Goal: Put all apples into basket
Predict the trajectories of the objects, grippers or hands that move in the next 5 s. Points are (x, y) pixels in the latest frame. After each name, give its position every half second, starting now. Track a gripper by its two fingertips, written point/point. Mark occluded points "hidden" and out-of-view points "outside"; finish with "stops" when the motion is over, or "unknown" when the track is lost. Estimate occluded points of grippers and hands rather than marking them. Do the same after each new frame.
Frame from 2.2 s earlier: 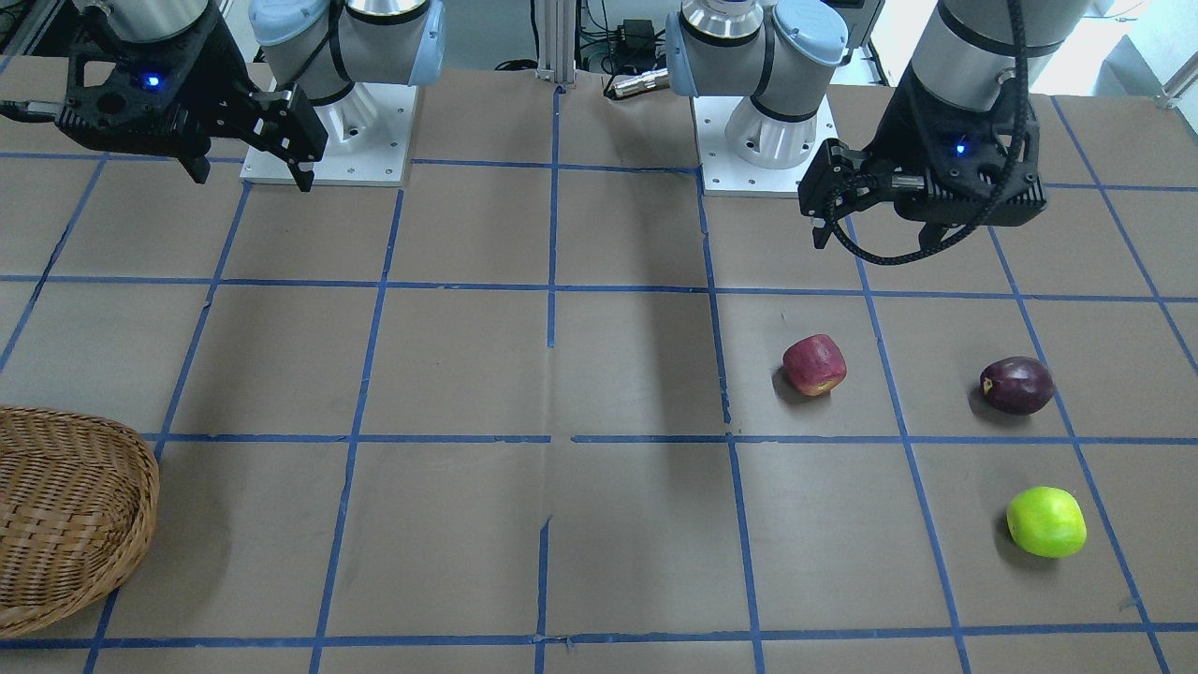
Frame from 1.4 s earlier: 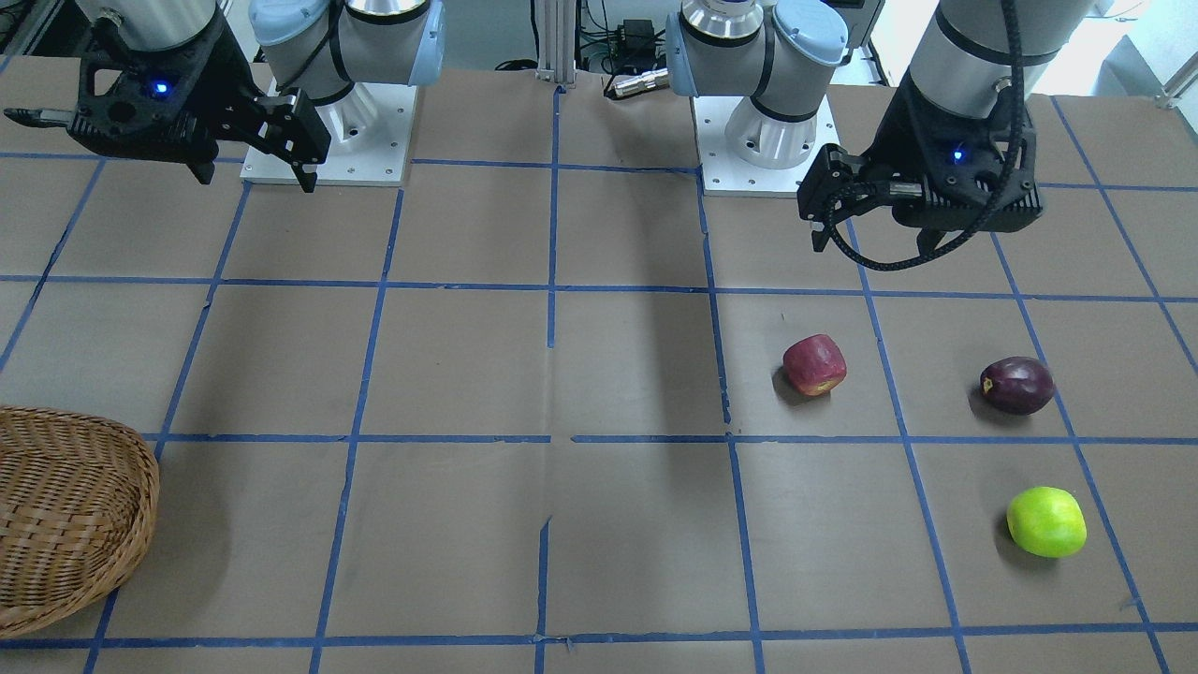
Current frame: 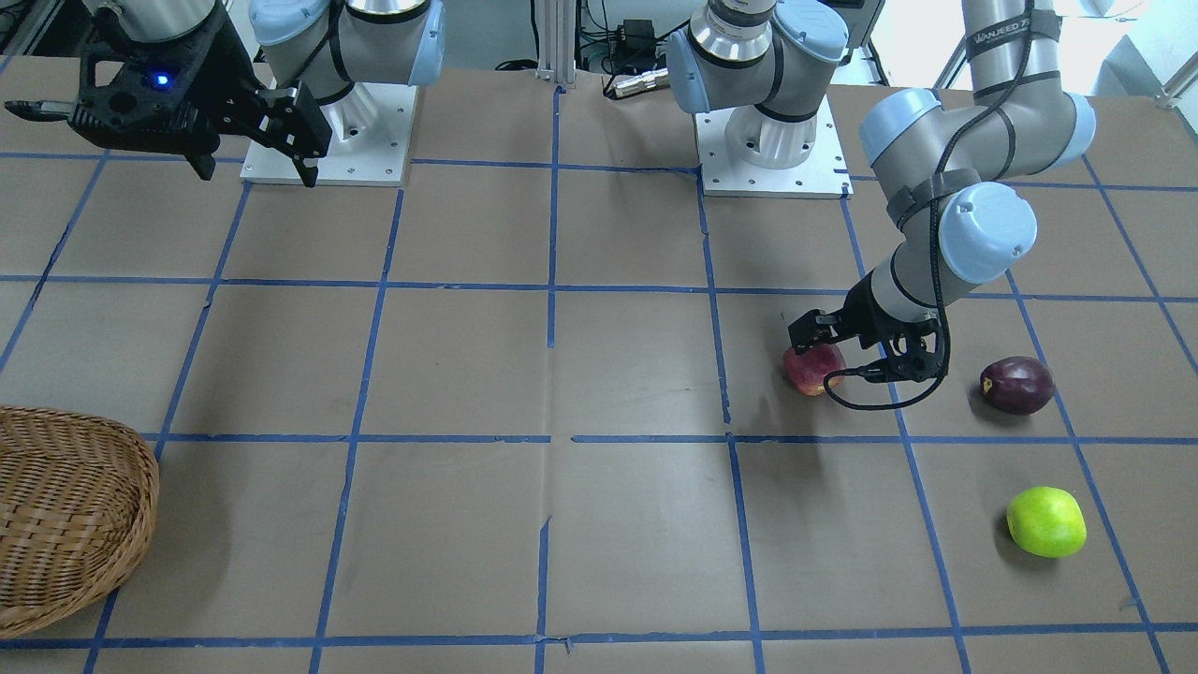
red apple: (814, 365) (814, 365) (814, 365) (746, 377) (658, 393) (586, 409) (559, 428) (532, 447) stops
robot's left gripper: (859, 343)/(799, 348) (848, 356)/(790, 361) (839, 362)/(786, 367) (844, 370)/(794, 374) (733, 380)/(677, 383) (602, 400)/(544, 404) (566, 429)/(507, 436) (584, 435)/(513, 442) (775, 419)/(700, 419) (1021, 377)/(949, 379) (1064, 379)/(999, 376)
robot's right gripper: (309, 183)/(214, 176) (310, 186)/(215, 178) (311, 189)/(218, 181) (314, 189)/(221, 182) (313, 188)/(220, 180) (313, 189)/(220, 181) (313, 189)/(220, 181) (313, 191)/(220, 183) (326, 274)/(232, 269) (462, 415)/(376, 416) (536, 454)/(458, 459)

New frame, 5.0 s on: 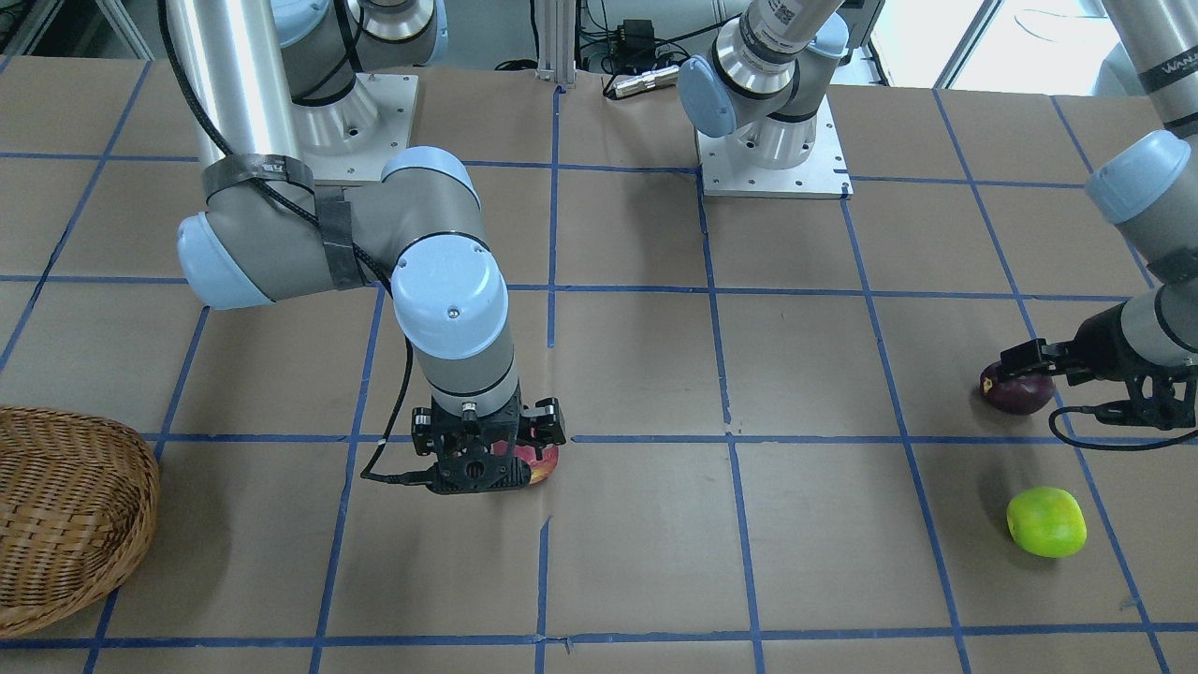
red apple: (526, 451) (526, 451) (526, 451) (525, 451) (373, 444) (144, 434) (64, 451) (43, 479) (26, 501) (30, 500) (69, 501)
dark purple apple: (1016, 386) (1016, 386) (1015, 385) (1009, 381) (999, 381) (988, 382) (860, 397) (684, 418) (542, 434) (528, 432) (525, 431)
robot's left gripper: (1064, 379)/(999, 376) (1073, 385)/(1010, 381) (1060, 388)/(1000, 384) (1037, 388)/(980, 384) (1033, 387)/(978, 382) (1031, 383)/(972, 375) (878, 406)/(814, 399) (650, 422)/(585, 430) (576, 427)/(513, 436) (574, 436)/(503, 444) (708, 439)/(630, 444)
robot's right gripper: (537, 453)/(459, 459) (554, 433)/(481, 443) (557, 437)/(487, 448) (552, 444)/(493, 453) (507, 427)/(441, 432) (214, 413)/(135, 410) (32, 446)/outside (45, 481)/outside (52, 486)/outside (125, 468)/(27, 473) (243, 459)/(147, 462)

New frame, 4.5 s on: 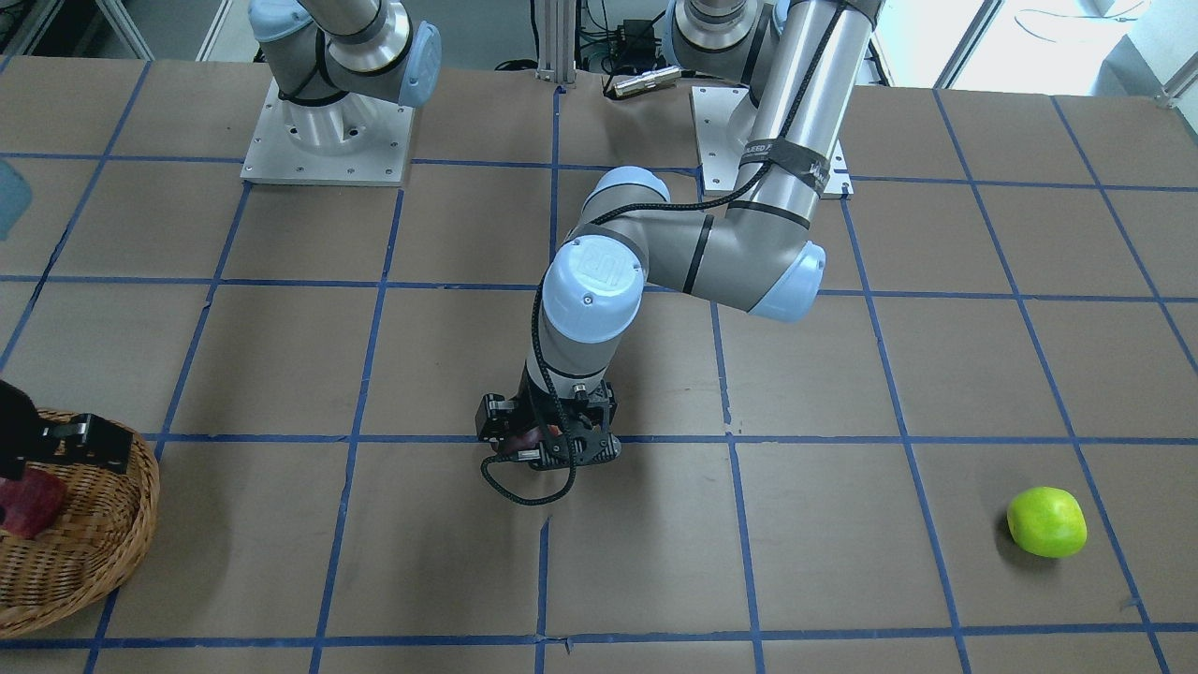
red apple: (26, 500) (65, 501) (76, 492) (70, 479) stops
dark purple apple: (528, 433) (525, 431) (524, 431) (524, 431) (524, 431) (524, 431) (524, 432) (524, 434) (515, 430) (476, 426) (180, 438)
green apple: (1046, 520) (1046, 520) (1046, 520) (1046, 520) (1046, 520) (1046, 520) (1046, 522) (1045, 524) (1019, 516) (970, 502) (777, 465)
robot's left gripper: (572, 435)/(502, 443) (684, 440)/(607, 445) (948, 433)/(869, 442) (1059, 456)/(985, 466) (1071, 493)/(995, 499) (1090, 506)/(1011, 506) (1082, 511)/(1004, 510) (1080, 517)/(1006, 517) (1072, 511)/(1008, 508) (1014, 497)/(944, 486) (812, 456)/(754, 450)
robot's right gripper: (115, 469)/(18, 475) (228, 460)/(132, 464) (417, 434)/(328, 435) (535, 412)/(454, 420) (556, 421)/(481, 433) (563, 421)/(492, 435) (563, 433)/(494, 448) (559, 435)/(493, 452) (557, 433)/(494, 449) (522, 432)/(451, 447) (240, 444)/(151, 452)

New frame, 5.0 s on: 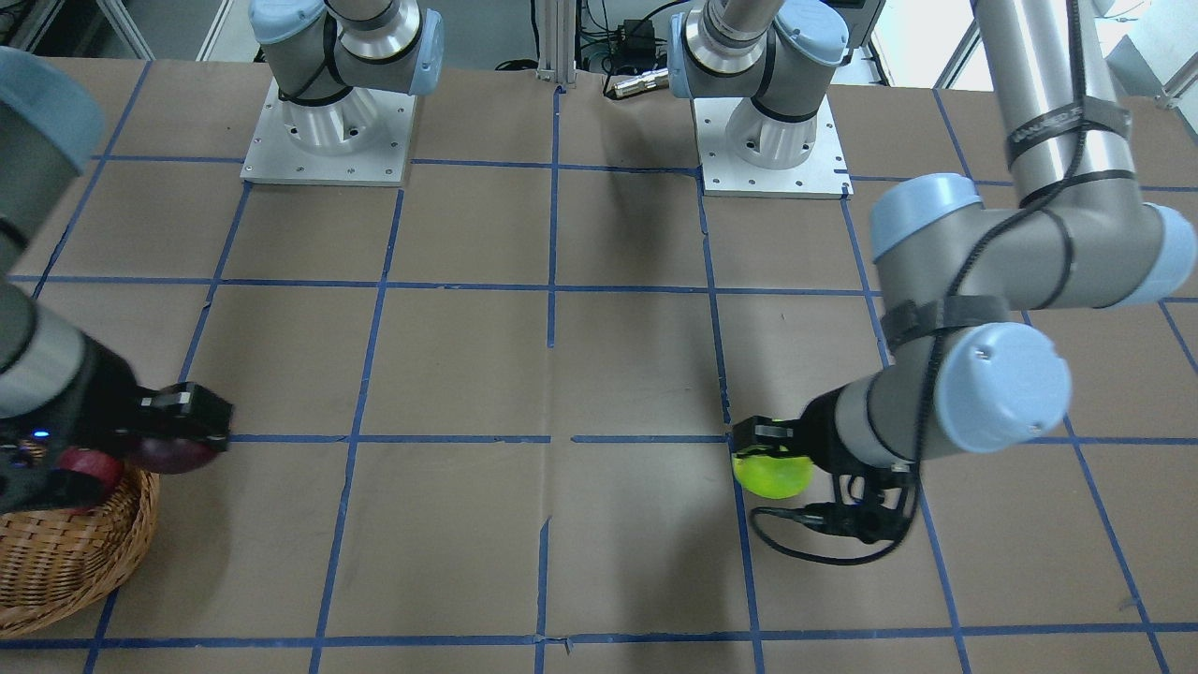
green apple: (773, 464) (620, 436) (555, 436) (545, 449) stops
robot's left gripper: (808, 456)/(749, 449) (607, 430)/(547, 423) (588, 438)/(531, 433) (581, 440)/(514, 434) (620, 434)/(541, 427) (758, 379)/(668, 368) (929, 266)/(832, 260) stops
robot's right gripper: (233, 444)/(143, 452) (2, 473)/outside outside outside outside (94, 463)/outside (357, 448)/(263, 449) (522, 451)/(440, 459) (564, 466)/(488, 477) (560, 460)/(493, 470) (562, 452)/(492, 462)

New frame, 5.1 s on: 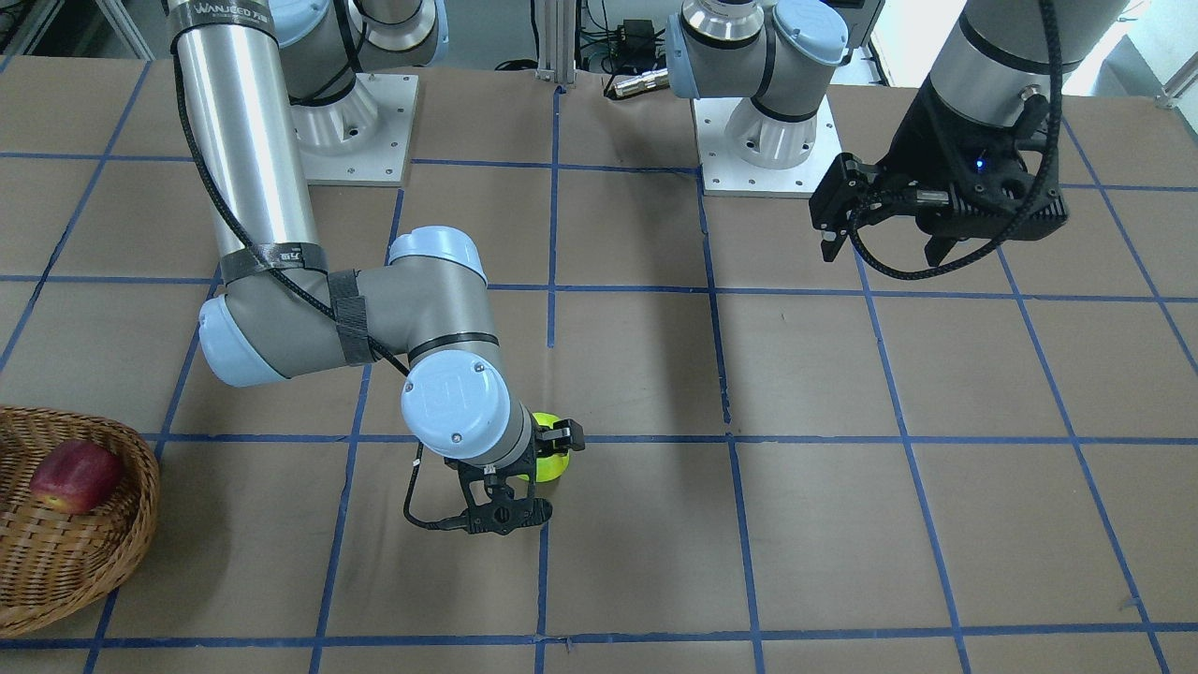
robot's right gripper: (561, 449)/(492, 458) (553, 444)/(498, 450) (492, 449)/(430, 450) (177, 466)/(100, 459) outside outside outside outside (182, 269)/(67, 267) (311, 195)/(210, 196) (330, 187)/(235, 187)

